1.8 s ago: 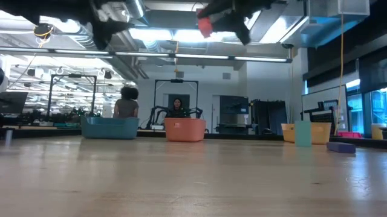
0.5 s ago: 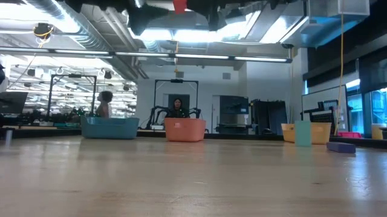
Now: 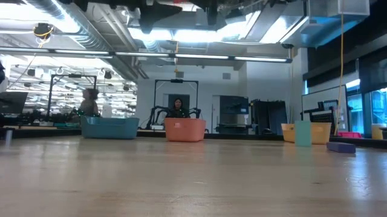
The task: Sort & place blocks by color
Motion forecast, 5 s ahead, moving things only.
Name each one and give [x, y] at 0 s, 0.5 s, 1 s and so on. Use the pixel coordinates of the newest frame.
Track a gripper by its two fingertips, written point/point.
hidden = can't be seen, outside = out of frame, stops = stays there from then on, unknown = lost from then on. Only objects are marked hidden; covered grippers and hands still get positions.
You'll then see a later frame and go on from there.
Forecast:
red block: [177, 0] [178, 1] hidden hidden hidden hidden hidden [134, 52] [120, 80] [106, 108] hidden
robot's left gripper: [183, 10]/outside [186, 8]/outside [182, 11]/[182, 0] outside outside outside outside [131, 74]/[135, 71] [105, 115]/[112, 115] [97, 121]/[104, 120] [96, 121]/[105, 120]
robot's right gripper: outside outside outside/[178, 1] outside/[239, 13] outside outside outside outside stops

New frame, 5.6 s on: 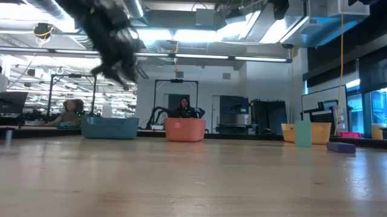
robot's left gripper: [128, 84]/[137, 79] outside outside outside outside outside outside outside outside outside outside
robot's right gripper: outside outside outside outside outside/[255, 4] outside outside outside outside outside [336, 113]/[355, 121]

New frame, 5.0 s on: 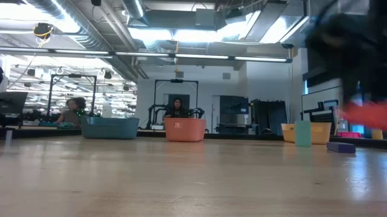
red block: [370, 115] [244, 27] [216, 3] [205, 1] [186, 1] [186, 1] [186, 1] [172, 4] [146, 7] [124, 10] [124, 11]
robot's left gripper: outside outside outside [161, 5]/outside [184, 11]/outside [194, 8]/outside [194, 2]/outside [185, 6]/outside [140, 5]/outside [131, 15]/[130, 5] [131, 13]/[129, 3]
robot's right gripper: [336, 113]/[355, 121] [226, 16]/[228, 30] outside outside outside outside outside outside outside/[238, 13] outside/[237, 3] outside/[237, 2]

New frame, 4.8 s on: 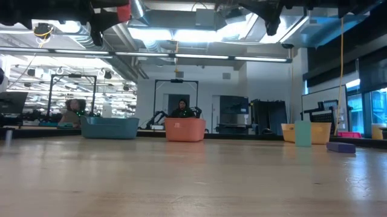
red block: [124, 11] [124, 10] [125, 17] [128, 36] [119, 86] [113, 117] [111, 124] [110, 118] [109, 110] [112, 108] [117, 106]
robot's left gripper: [131, 14]/[130, 4] [131, 13]/[129, 3] [131, 13]/[129, 3] [133, 32]/[135, 24] [116, 96]/[121, 95] [109, 121]/[116, 121] [103, 129]/[111, 130] [106, 112]/[117, 112] [101, 112]/[114, 111] [102, 112]/[115, 111] [102, 111]/[123, 109]

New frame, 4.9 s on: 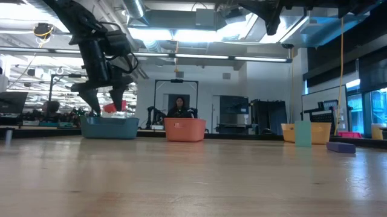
red block: [115, 107] [124, 103] [114, 122] hidden hidden hidden hidden hidden hidden hidden hidden
purple block: [341, 148] [341, 148] [341, 148] [341, 148] [341, 148] [341, 148] [341, 148] [341, 148] [341, 148] [343, 148] [351, 137]
robot's left gripper: [100, 111]/[120, 110] [109, 111]/[130, 105] [102, 111]/[125, 108] [113, 96]/[134, 88] [144, 15]/outside [141, 6]/outside [141, 5]/outside stops
robot's right gripper: outside/[237, 3] outside/[237, 3] outside/[238, 10] outside/[238, 11] outside/[238, 11] outside/[237, 7] outside/[237, 10] [309, 90]/[334, 98] [320, 144]/[352, 148] [328, 149]/[351, 152] [341, 140]/[352, 141]

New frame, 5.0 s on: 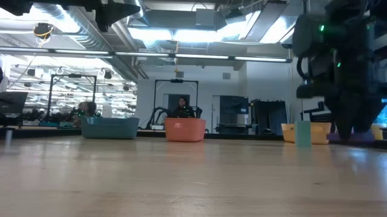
purple block: [351, 137] [280, 75] [196, 6] hidden hidden hidden hidden hidden [158, 1] [143, 7] [143, 8]
robot's left gripper: [141, 8]/outside [141, 8]/outside [147, 18]/outside [151, 15]/outside [186, 1]/outside outside outside outside outside [144, 5]/outside [144, 7]/outside
robot's right gripper: [341, 140]/[352, 141] [272, 75]/[276, 85] [192, 9]/[195, 18] outside/[189, 5] outside outside outside outside outside/[211, 8] outside/[236, 16] outside

